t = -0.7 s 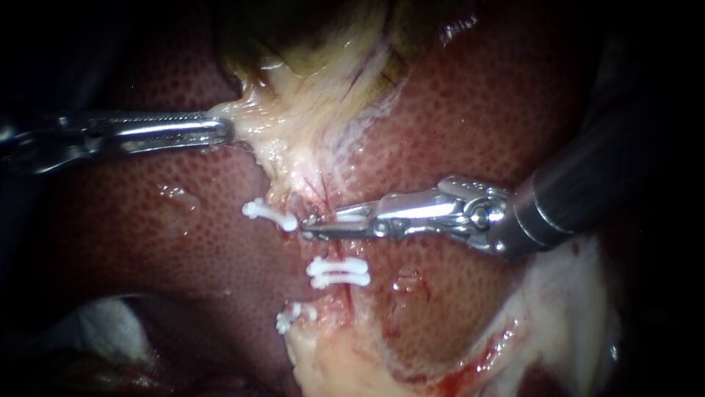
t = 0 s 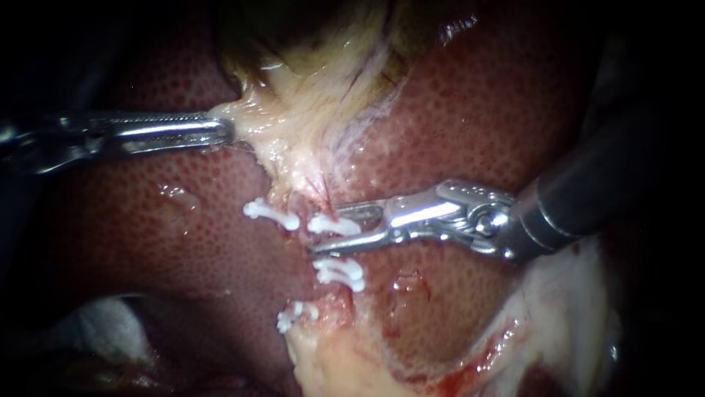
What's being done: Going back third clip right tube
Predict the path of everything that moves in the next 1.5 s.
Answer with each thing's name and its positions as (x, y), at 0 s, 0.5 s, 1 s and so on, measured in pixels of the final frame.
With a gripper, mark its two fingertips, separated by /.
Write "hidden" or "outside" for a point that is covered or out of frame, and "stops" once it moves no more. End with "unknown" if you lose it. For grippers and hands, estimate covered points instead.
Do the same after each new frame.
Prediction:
right gripper: (315, 213)/(307, 251) (357, 198)/(351, 244) (406, 195)/(409, 249) (425, 194)/(431, 251)

